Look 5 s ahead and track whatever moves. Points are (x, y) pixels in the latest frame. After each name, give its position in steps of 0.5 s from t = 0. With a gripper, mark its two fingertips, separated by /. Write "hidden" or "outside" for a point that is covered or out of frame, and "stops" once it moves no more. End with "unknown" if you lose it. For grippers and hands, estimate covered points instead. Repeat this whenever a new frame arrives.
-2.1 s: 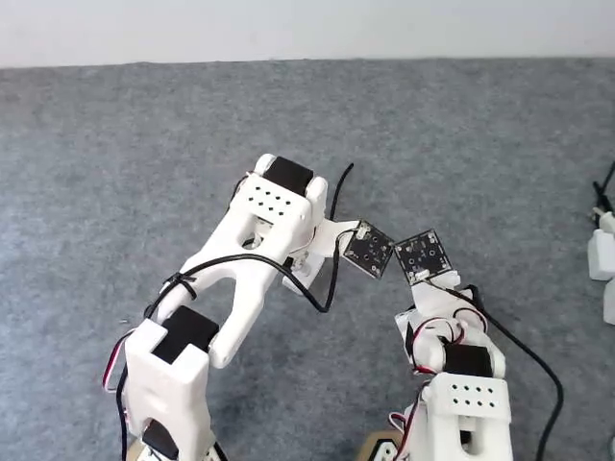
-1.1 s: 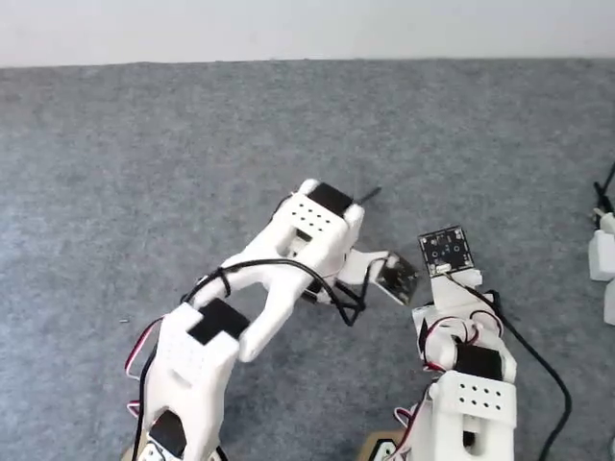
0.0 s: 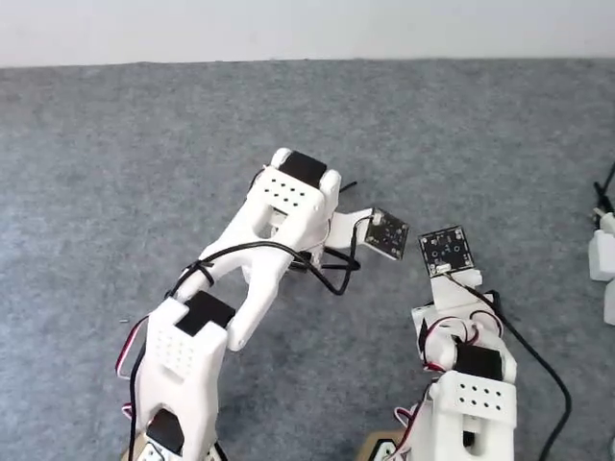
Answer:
white plug with black cord: (313, 252) (307, 254) (303, 249) (300, 240) (309, 215) (324, 233) (334, 224) (293, 239) (291, 258) (302, 272) (316, 283)
left gripper: (286, 255)/(292, 237) (280, 257)/(286, 240) (276, 253)/(281, 235) (274, 247)/(277, 229) (292, 231)/(285, 212) (304, 246)/(299, 228) (314, 239)/(309, 221) (270, 250)/(270, 231) (268, 265)/(270, 247) (278, 278)/(279, 258) (289, 289)/(290, 266)

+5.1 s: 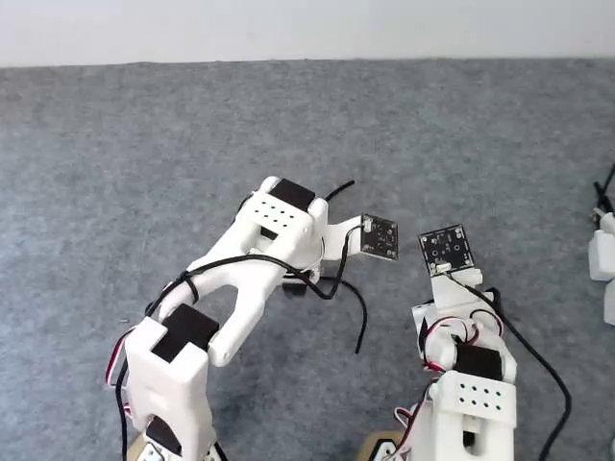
white socket with black cord: (270, 250) (270, 250) (270, 250) (270, 250) (270, 250) (270, 250) (270, 250) (270, 250) (266, 248) (259, 245) (256, 244)
white plug with black cord: (318, 284) (318, 284) (318, 284) (321, 279) (326, 270) (325, 268) (325, 267) (325, 267) (325, 266) (324, 250) (324, 250)
left gripper: (290, 290)/(291, 267) (302, 310)/(299, 269) (313, 316)/(312, 272) (317, 295)/(319, 262) (320, 269)/(324, 251) (315, 272)/(319, 252) (310, 276)/(313, 253) (308, 279)/(299, 240) (306, 273)/(296, 235) (295, 249)/(292, 233) (291, 249)/(291, 233)
right gripper: (492, 289)/(441, 295) (492, 289)/(441, 295) (492, 289)/(441, 295) (492, 289)/(441, 295) (492, 289)/(441, 295) (500, 292)/(449, 295) stops

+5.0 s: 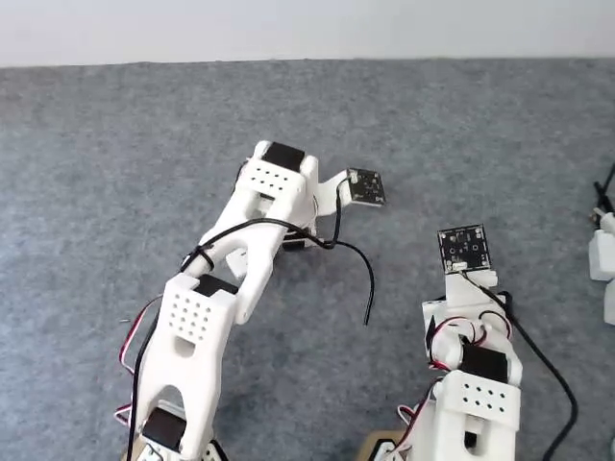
white socket with black cord: (256, 244) (262, 242) (269, 244) (275, 246) (280, 247) (282, 248) (282, 248) (282, 248) (282, 247) (284, 244) (285, 242)
white plug with black cord: (324, 250) (339, 235) (341, 244) (342, 254) (343, 257) (343, 257) (344, 258) (344, 258) (345, 254) (348, 233) (356, 217)
left gripper: (291, 249)/(291, 233) (307, 237)/(302, 220) (315, 250)/(312, 224) (323, 263)/(322, 227) (322, 274)/(325, 235) (323, 274)/(329, 241) (331, 270)/(338, 242) (333, 276)/(341, 245) (334, 262)/(341, 240) (335, 237)/(337, 221) (339, 224)/(336, 207)

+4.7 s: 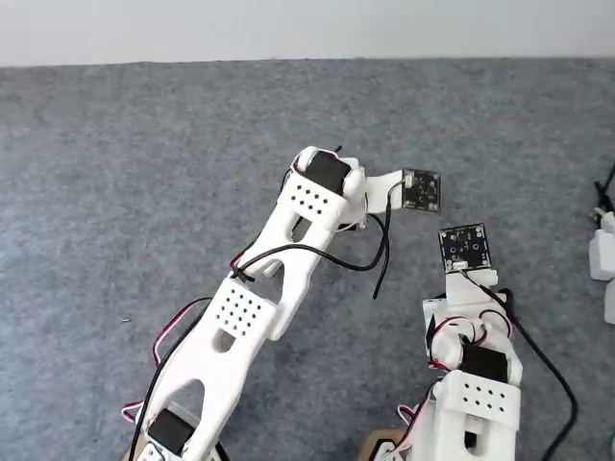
white plug with black cord: (350, 221) (360, 214) (367, 198) (359, 148) (349, 108) (328, 110) (320, 116) (352, 98) (413, 136) (473, 174) (508, 199)
left gripper: (335, 227)/(335, 209) (341, 223)/(337, 206) (344, 212)/(335, 196) (334, 172)/(320, 162) (323, 140)/(305, 134) (306, 139)/(288, 136) (298, 143)/(281, 139) (322, 131)/(302, 125) (375, 159)/(358, 148) (428, 188)/(414, 171) (459, 206)/(447, 185)
right gripper: (505, 290)/(454, 292) (518, 295)/(465, 292) (529, 300)/(475, 293) (529, 300)/(475, 293) (529, 300)/(475, 293) (528, 299)/(474, 293) (524, 297)/(471, 292) (517, 293)/(464, 290) (483, 276)/(432, 282) (449, 259)/(400, 274) (434, 248)/(386, 267)

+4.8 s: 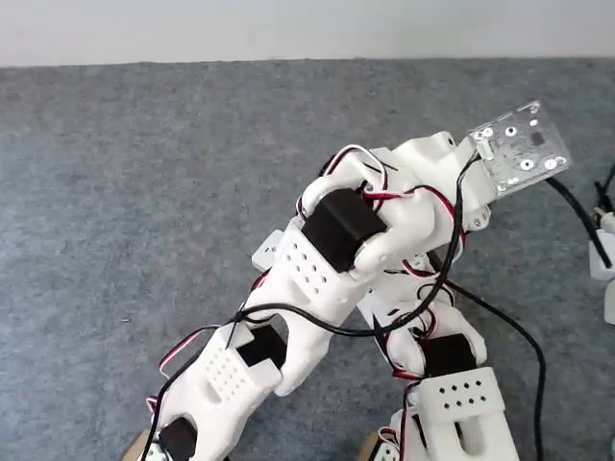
white plug with black cord: (509, 197) (506, 202) (503, 208) (500, 213) (506, 206) (507, 201) (507, 205) (513, 213) (519, 221) (510, 241) (498, 263)
left gripper: (459, 206)/(448, 185) (459, 206)/(447, 186) (459, 206)/(446, 186) (458, 206)/(445, 186) (459, 205)/(445, 185) (459, 205)/(445, 184) (461, 209)/(448, 188) (467, 216)/(454, 194) (472, 222)/(460, 200) (468, 235)/(457, 212) (462, 250)/(452, 226)
right gripper: (429, 249)/(381, 269) (443, 247)/(393, 264) (457, 246)/(406, 260) (472, 244)/(418, 255) (455, 247)/(403, 263) (450, 256)/(395, 273) (454, 260)/(398, 276) (461, 259)/(404, 272) (468, 258)/(411, 269) (479, 260)/(422, 267) (493, 262)/(435, 267)

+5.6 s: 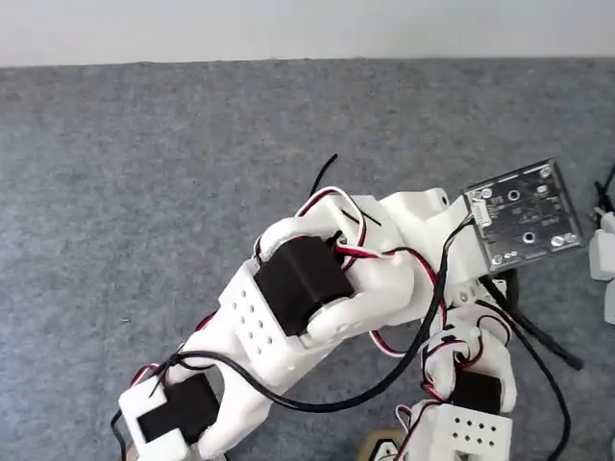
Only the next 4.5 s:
white plug with black cord: (483, 290) (426, 270) (368, 251) (321, 248) (295, 269) (294, 276) (286, 268) (287, 265) (298, 270) (303, 274)
left gripper: (455, 267)/(446, 242) (403, 251)/(395, 228) (351, 236)/(344, 214) (308, 236)/(305, 215) (286, 257)/(288, 237) (285, 264)/(290, 245) (278, 257)/(284, 238) (277, 255)/(284, 235) (287, 257)/(294, 239) (288, 263)/(298, 242)
right gripper: (508, 265)/(450, 266) (506, 268)/(448, 269) (505, 272)/(447, 273) (503, 274)/(446, 275) stops

